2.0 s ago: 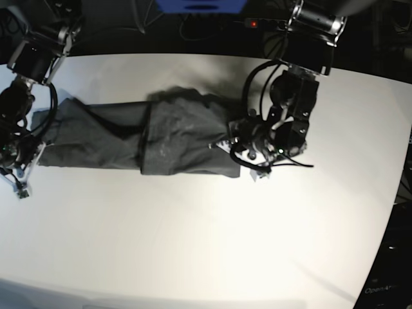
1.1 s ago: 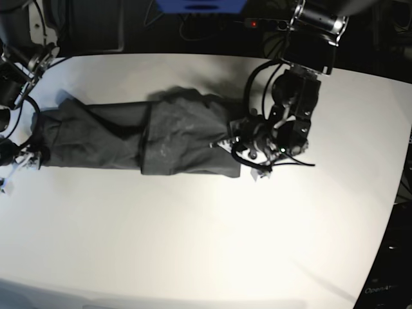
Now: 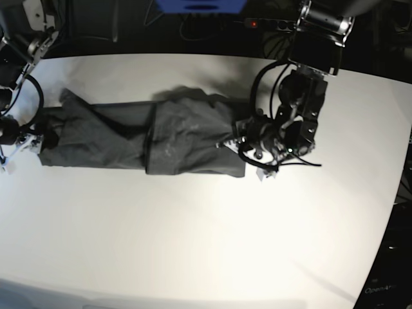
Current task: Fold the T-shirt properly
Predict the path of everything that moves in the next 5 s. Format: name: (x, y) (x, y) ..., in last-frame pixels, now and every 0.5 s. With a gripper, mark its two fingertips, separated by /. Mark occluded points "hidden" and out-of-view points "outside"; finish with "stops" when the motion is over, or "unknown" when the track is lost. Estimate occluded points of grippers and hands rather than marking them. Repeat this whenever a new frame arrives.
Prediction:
dark grey T-shirt: (145, 135) (145, 135) (148, 137) (151, 139) (158, 139) (171, 138) (177, 140) (183, 141) (186, 140) (189, 139) (192, 138)
robot's left gripper: (245, 125)/(244, 125) (245, 125)/(244, 125) (245, 125)/(244, 125) (245, 125)/(244, 125) (245, 125)/(244, 125) (244, 124)/(243, 125) (244, 126)/(243, 126) (244, 126)/(243, 127) (253, 128)/(252, 128) (251, 142)/(250, 143) (266, 133)/(265, 133)
robot's right gripper: (56, 144)/(33, 136) (63, 145)/(50, 141) (60, 140)/(57, 139) (51, 160)/(48, 161) (78, 163)/(76, 164) (117, 150)/(114, 151) (128, 166)/(126, 168) (150, 171)/(147, 172) (150, 175)/(148, 177) (148, 179)/(145, 181) (147, 179)/(145, 181)

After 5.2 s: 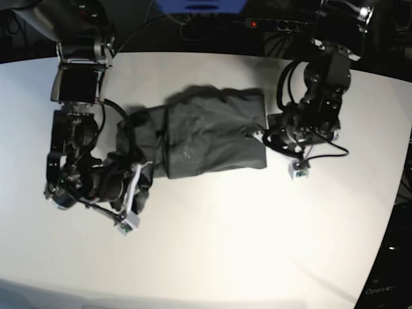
dark grey T-shirt: (192, 138) (196, 139) (202, 139) (214, 136) (220, 135) (224, 134) stops
robot's left gripper: (279, 131)/(277, 131) (292, 125)/(291, 125) (284, 136)/(282, 136) (283, 137)/(281, 137) (275, 130)/(273, 131) (277, 128)/(275, 128) (273, 129)/(271, 130) (277, 128)/(276, 128) (271, 131)/(269, 131) (269, 134)/(267, 134) (287, 144)/(285, 144)
robot's right gripper: (147, 185)/(144, 186) (147, 180)/(144, 182) (179, 165)/(176, 168) (223, 150)/(220, 153) (238, 145)/(235, 148) (257, 139)/(255, 142) (268, 142)/(266, 144) (272, 139)/(263, 147) (262, 145)/(239, 164) (239, 146)/(217, 165) (248, 149)/(229, 165)

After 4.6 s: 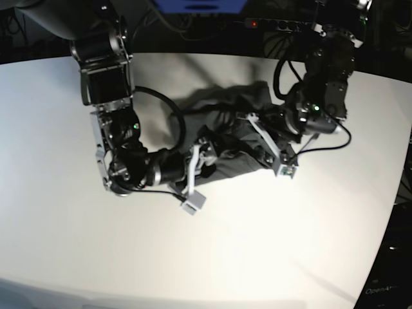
robot's left gripper: (268, 134)/(266, 133) (290, 148)/(288, 147) (296, 147)/(294, 146) (256, 154)/(254, 153) (226, 158)/(224, 158) (189, 153)/(187, 153) (194, 146)/(192, 147) (210, 149)/(209, 149) (250, 131)/(249, 132) (290, 108)/(289, 109) (251, 125)/(250, 126)
robot's right gripper: (238, 146)/(215, 165) (247, 151)/(232, 164) (244, 144)/(234, 157) (155, 161)/(155, 161) (156, 146)/(156, 147) (158, 140)/(158, 140) stops

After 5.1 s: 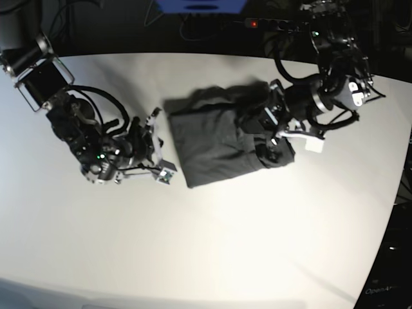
robot's left gripper: (246, 128)/(246, 129) (269, 133)/(268, 134) (275, 122)/(274, 123) (264, 133)/(263, 134) (253, 112)/(251, 113) (251, 89)/(250, 90) (244, 91)/(243, 92) (236, 101)/(235, 102) (256, 96)/(254, 97) (255, 89)/(253, 89) (251, 88)/(249, 89)
robot's right gripper: (160, 140)/(160, 140) (160, 140)/(160, 140) (157, 140)/(156, 140) (157, 140)/(157, 140) (156, 148)/(156, 149) (174, 177)/(174, 177) (190, 183)/(190, 183) (179, 181)/(179, 181) (174, 190)/(174, 190) (172, 195)/(172, 195) (171, 192)/(171, 192)

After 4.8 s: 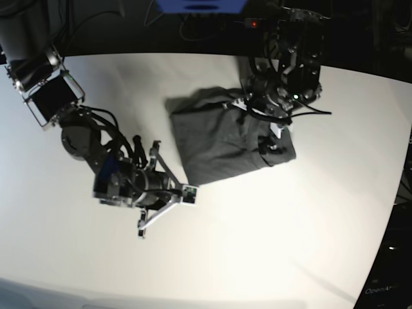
dark grey T-shirt: (229, 135) (231, 139) (233, 143) (234, 151) (232, 155) (229, 158) (219, 154) (203, 147) stops
robot's left gripper: (249, 89)/(247, 89) (261, 88)/(259, 89) (279, 112)/(277, 112) (290, 143)/(288, 144) (291, 179)/(289, 179) (278, 199)/(276, 199) (242, 206)/(240, 205) (203, 202)/(201, 202) (239, 230)/(238, 230) (267, 148)/(265, 148) (291, 87)/(290, 87)
robot's right gripper: (172, 192)/(171, 192) (171, 192)/(171, 192) (163, 189)/(163, 189) (107, 208)/(107, 209) (78, 188)/(78, 188) (48, 168)/(48, 168) (41, 166)/(41, 166) (29, 158)/(29, 158) (30, 154)/(30, 155) (47, 133)/(47, 133) (37, 85)/(37, 85)

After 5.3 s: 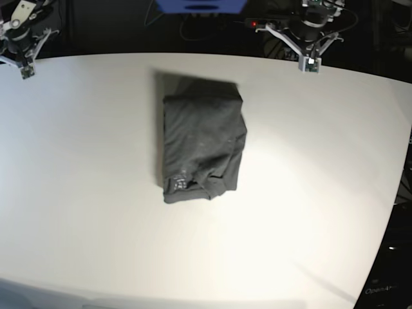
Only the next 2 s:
robot's left gripper: (284, 53)/(282, 52) outside (277, 2)/(276, 2) (279, 21)/(277, 21) (276, 25)/(275, 25)
robot's right gripper: (22, 61)/(22, 61) (53, 13)/(53, 13) (103, 7)/(103, 7) (108, 17)/(107, 17) (115, 18)/(114, 18)

